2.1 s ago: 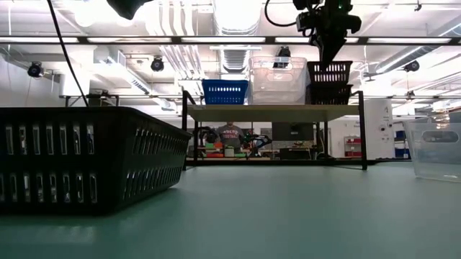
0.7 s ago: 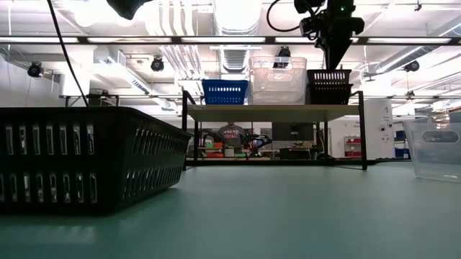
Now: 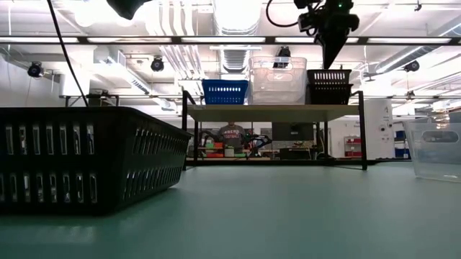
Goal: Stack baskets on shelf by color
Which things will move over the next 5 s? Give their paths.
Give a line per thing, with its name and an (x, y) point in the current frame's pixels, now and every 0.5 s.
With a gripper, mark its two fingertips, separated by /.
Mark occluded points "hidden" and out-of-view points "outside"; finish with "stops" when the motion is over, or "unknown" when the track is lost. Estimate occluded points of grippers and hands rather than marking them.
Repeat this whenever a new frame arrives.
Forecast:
black slotted basket: (328, 83) (329, 83) (330, 83) (330, 84) (330, 84) (330, 88) (330, 92) stops
robot's right gripper: (327, 67)/(327, 67) (327, 66)/(327, 66) (329, 61)/(329, 61) (328, 72)/(328, 72) (330, 66)/(330, 66) (331, 72)/(331, 72) (336, 56)/(336, 56) (359, 26)/(359, 26) outside outside outside

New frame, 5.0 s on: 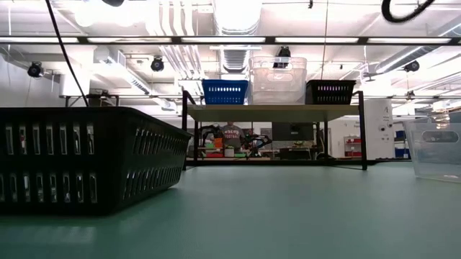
clear plastic bin: (439, 151) (386, 106) (333, 61) (279, 16) (278, 58) (277, 62) (278, 61) (279, 60) (279, 61) (280, 68) (280, 70)
robot's right gripper: outside outside outside outside (278, 43)/(278, 43) (278, 46)/(278, 46) (280, 45)/(280, 45) (283, 43)/(283, 43) (282, 42)/(282, 42) (269, 38)/(268, 38) (258, 31)/(258, 31)

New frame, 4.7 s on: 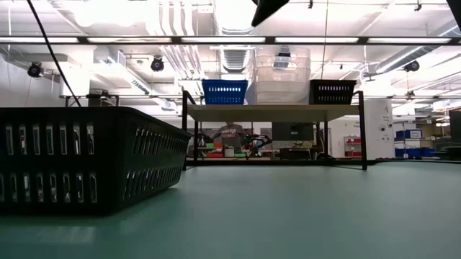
black slotted basket: (88, 159) (88, 159) (88, 159) (88, 159) (88, 159) (88, 159) (89, 159) (158, 158) (175, 158) stops
robot's left gripper: outside outside outside outside outside (63, 60)/(54, 47) outside (140, 101)/(139, 101) (205, 14)/(205, 14) (163, 12)/(163, 12) (153, 24)/(153, 24)
robot's right gripper: (256, 27)/(255, 27) (269, 25)/(269, 25) (281, 59)/(281, 59) (270, 50)/(270, 50) (283, 46)/(283, 46) (292, 56)/(292, 56) (291, 67)/(291, 67) (298, 58)/(296, 58) outside/(251, 13) (198, 63)/(194, 75) (153, 141)/(159, 145)

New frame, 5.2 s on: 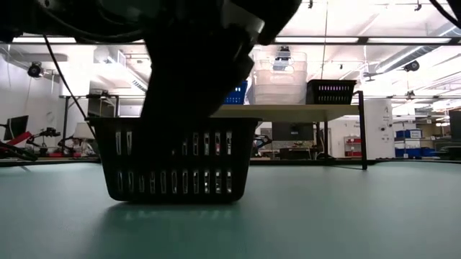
black slotted basket: (175, 158) (209, 72) (247, 2) (292, 2) (314, 5) (322, 12) (327, 47) (328, 70) (328, 84) (329, 91) (330, 91)
robot's left gripper: (153, 22)/(153, 22) (152, 14)/(152, 13) (153, 4)/(153, 4) (153, 3)/(153, 3) (153, 3)/(153, 3) (153, 4)/(153, 4) (153, 4)/(153, 4) (153, 4)/(153, 4) (153, 5)/(152, 5) (152, 7)/(152, 7) outside
robot's right gripper: (147, 167)/(152, 166) (201, 59)/(201, 59) outside outside outside outside (323, 39)/(323, 39) (321, 64)/(321, 64) (323, 74)/(322, 75) (326, 74)/(326, 75) (330, 83)/(330, 83)

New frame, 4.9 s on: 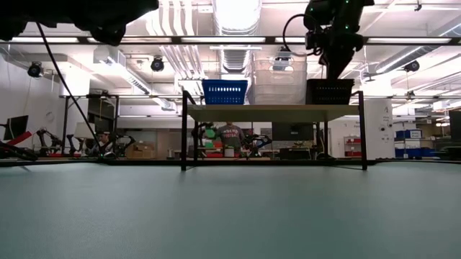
blue slotted basket: hidden hidden hidden hidden hidden hidden hidden (209, 51) (208, 69) (220, 65) (224, 89)
robot's left gripper: (153, 3)/(153, 3) (164, 24)/(164, 23) (19, 77)/(19, 77) outside outside outside outside (196, 27)/(196, 27) (200, 55)/(200, 55) (213, 55)/(213, 55) (215, 60)/(215, 61)
robot's right gripper: (329, 85)/(329, 85) (328, 52)/(328, 52) (329, 3)/(329, 3) (332, 11)/(332, 11) (338, 2)/(338, 2) outside outside outside (368, 2)/(368, 3) (370, 8)/(370, 8) (371, 12)/(371, 12)

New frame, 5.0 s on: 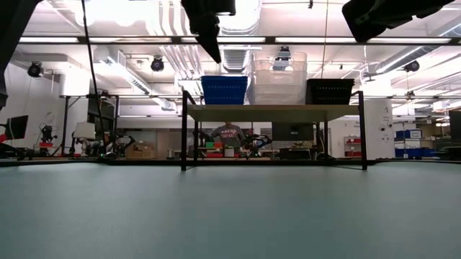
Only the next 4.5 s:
robot's left gripper: (215, 60)/(215, 61) (234, 14)/(232, 12) outside (112, 27)/(112, 27) (101, 38)/(101, 38) (105, 39)/(105, 39) (107, 48)/(107, 48) (108, 55)/(108, 55) stops
robot's right gripper: (371, 12)/(371, 12) (370, 34)/(370, 34) (330, 32)/(330, 32) (366, 26)/(366, 26) (380, 22)/(380, 22) (364, 74)/(364, 74) stops

